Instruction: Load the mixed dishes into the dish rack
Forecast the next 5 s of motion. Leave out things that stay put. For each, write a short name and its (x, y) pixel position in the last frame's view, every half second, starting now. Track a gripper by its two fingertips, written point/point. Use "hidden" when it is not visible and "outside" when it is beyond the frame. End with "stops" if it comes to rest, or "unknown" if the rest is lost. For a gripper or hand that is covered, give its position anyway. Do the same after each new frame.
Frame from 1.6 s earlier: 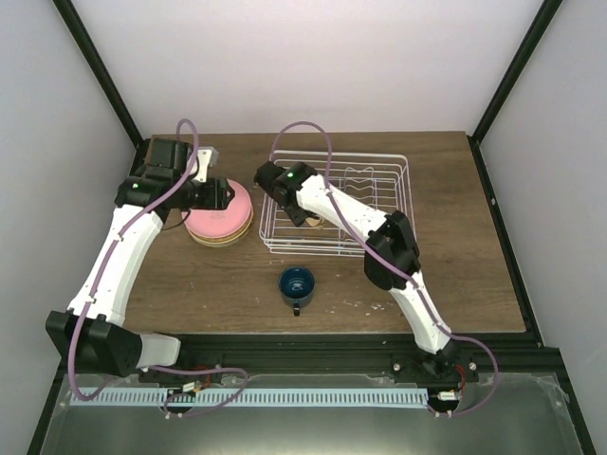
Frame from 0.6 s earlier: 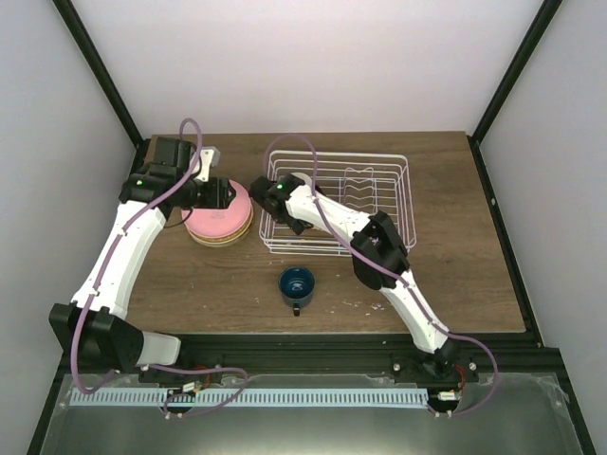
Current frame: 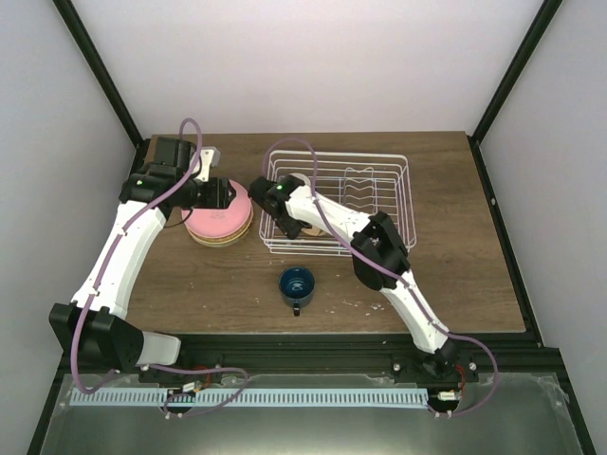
dark blue mug: (297, 288) (297, 288) (297, 288) (297, 288) (297, 288) (297, 288) (297, 288) (300, 285) (297, 286) (296, 243) (286, 192)
robot's left gripper: (214, 194)/(235, 194) (215, 194)/(235, 194) (209, 207)/(230, 206) (226, 244)/(247, 246) (261, 261)/(281, 267) (267, 272)/(285, 278) (273, 278)/(290, 284) (287, 276)/(293, 279) (283, 280)/(284, 280) (294, 247)/(295, 249) (260, 176)/(262, 176)
robot's right gripper: (300, 227)/(324, 205) (287, 223)/(315, 203) (290, 202)/(322, 188) (312, 178)/(345, 176) (326, 166)/(357, 171) (333, 163)/(364, 169) (336, 163)/(368, 169) (339, 172)/(370, 178) (339, 171)/(371, 177) (338, 170)/(365, 179) (339, 165)/(348, 181)

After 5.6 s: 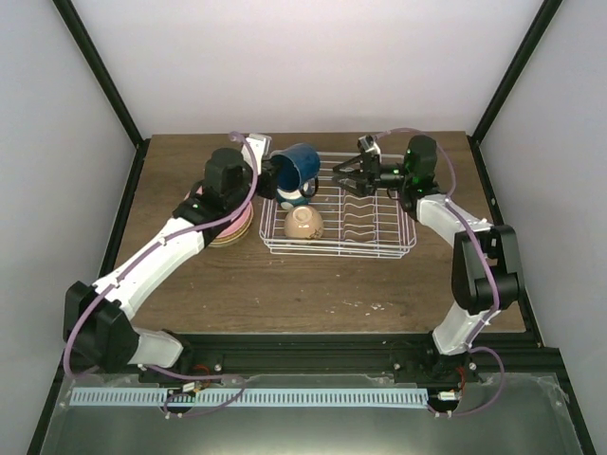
dark blue mug: (295, 169) (298, 166) (299, 164) (298, 166) (310, 132) (329, 151) (333, 173) (327, 184) (326, 189) stops
robot's left gripper: (280, 162)/(281, 163) (285, 164)/(287, 164) (286, 157)/(287, 157) (267, 168)/(281, 170) (238, 169)/(263, 169) (193, 163)/(222, 159) (190, 174)/(218, 170) (187, 176)/(216, 171) (185, 177)/(213, 173) (185, 179)/(212, 175) (183, 196)/(210, 192)
robot's right gripper: (334, 171)/(332, 181) (314, 183)/(312, 189) (312, 181)/(311, 184) (311, 183)/(310, 184) (318, 149)/(319, 150) (333, 170)/(335, 171) (339, 187)/(342, 187) (333, 196)/(336, 195) (328, 199)/(333, 197) (315, 213)/(336, 205) (318, 196)/(343, 187)

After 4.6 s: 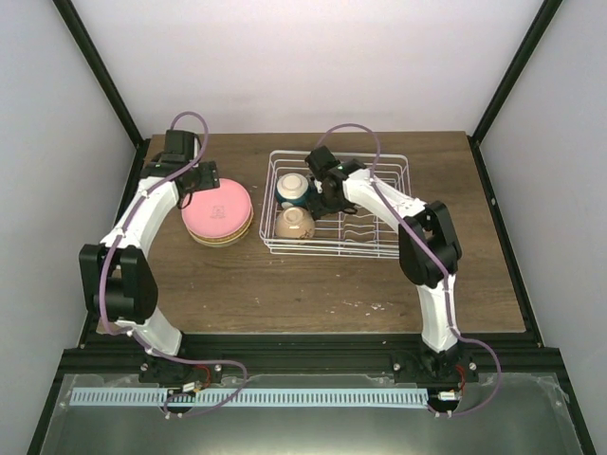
pink plate: (216, 209) (216, 209) (216, 209) (217, 208) (216, 202) (214, 195) (217, 174) (234, 168) (257, 172) (269, 176) (303, 154)
robot's left gripper: (185, 181)/(212, 176) (180, 199)/(207, 194) (171, 215)/(194, 207) (184, 217)/(192, 213) (185, 207)/(186, 206) (177, 208)/(178, 207) (179, 177)/(180, 177) (200, 175)/(201, 174) (220, 175)/(221, 175) (212, 171)/(228, 166) (198, 168)/(216, 162)
robot's right gripper: (315, 213)/(338, 204) (317, 191)/(341, 182) (316, 184)/(338, 175) (316, 182)/(338, 174) (315, 182)/(337, 174) (311, 177)/(333, 169) (288, 162)/(307, 159) (273, 167)/(290, 166) (270, 171)/(275, 171) (284, 169)/(287, 169) (320, 141)/(324, 140)

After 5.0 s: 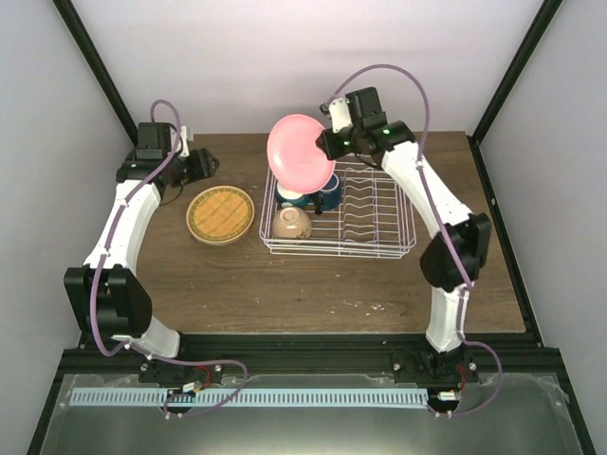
pink plate: (301, 154) (341, 156) (371, 160) (367, 168) (359, 172) (362, 173) stops
robot's left gripper: (199, 168)/(217, 162) (190, 167)/(208, 161) (190, 167)/(208, 161) (189, 169)/(207, 162) (188, 171)/(206, 164) (186, 187)/(204, 180) (187, 201)/(205, 193) (188, 219)/(206, 212) (190, 221)/(207, 215) (189, 222)/(207, 216) (196, 216)/(199, 215)
robot's right gripper: (318, 143)/(322, 141) (356, 129)/(359, 126) (380, 147)/(382, 143) (374, 155)/(376, 152) (362, 163)/(364, 156) (359, 171)/(367, 151) (344, 158)/(366, 123) (332, 129)/(363, 99) (332, 134)/(362, 107) stops

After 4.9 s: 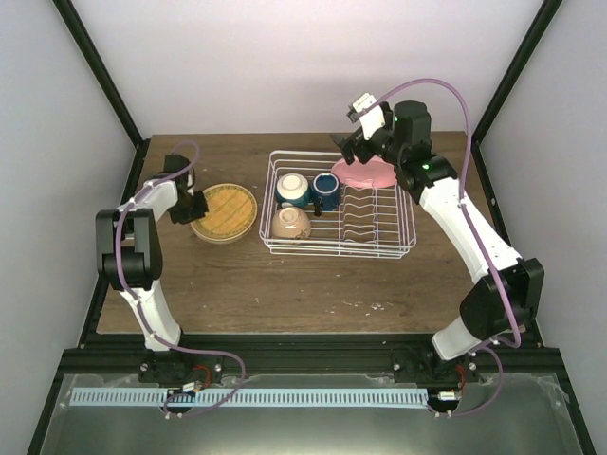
robot's left gripper: (195, 218)/(201, 216) (197, 216)/(199, 216) (200, 217)/(201, 217) (192, 220)/(193, 219) (195, 220)/(196, 219) (193, 222)/(194, 222) (176, 223)/(176, 223) (173, 232)/(179, 224) (179, 220)/(186, 212) (186, 211)/(194, 204) (193, 209)/(198, 206)
robot's right gripper: (332, 137)/(362, 110) (330, 140)/(359, 113) (330, 143)/(359, 117) (329, 145)/(357, 120) (323, 147)/(350, 121) (315, 151)/(341, 126) (312, 149)/(336, 123) (310, 152)/(334, 126) (305, 156)/(327, 130) stops

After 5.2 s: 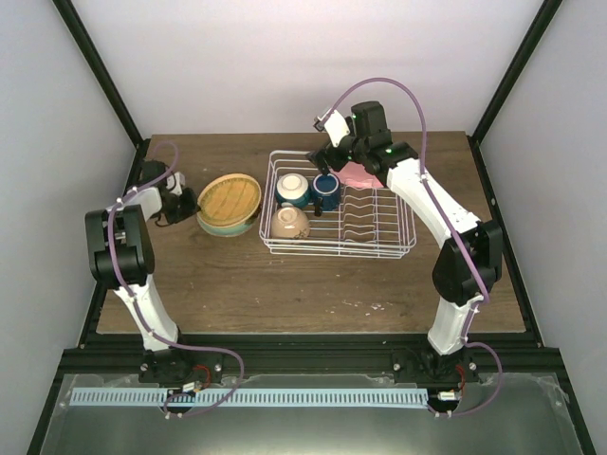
woven bamboo plate: (229, 200) (223, 198) (214, 195) (213, 215) (224, 239) (227, 256) (226, 264) stops
pale orange plate: (229, 200) (223, 198) (214, 195) (214, 215) (224, 240) (228, 257) (227, 265) stops
robot's left gripper: (197, 209)/(197, 209) (196, 209)/(196, 209) (178, 198)/(178, 198) (178, 224)/(178, 224) (191, 246)/(191, 246) (194, 267)/(194, 267) (188, 274)/(192, 271) (185, 272)/(193, 265) (172, 217)/(181, 210) (189, 212)/(198, 205) (198, 211)/(205, 204)
robot's right gripper: (307, 156)/(330, 131) (307, 157)/(331, 132) (304, 160)/(327, 135) (302, 164)/(324, 139) (301, 166)/(322, 141) (300, 167)/(321, 142) (298, 169)/(319, 144) (300, 176)/(321, 151) (301, 174)/(323, 149) (306, 170)/(330, 145) (308, 172)/(331, 147)

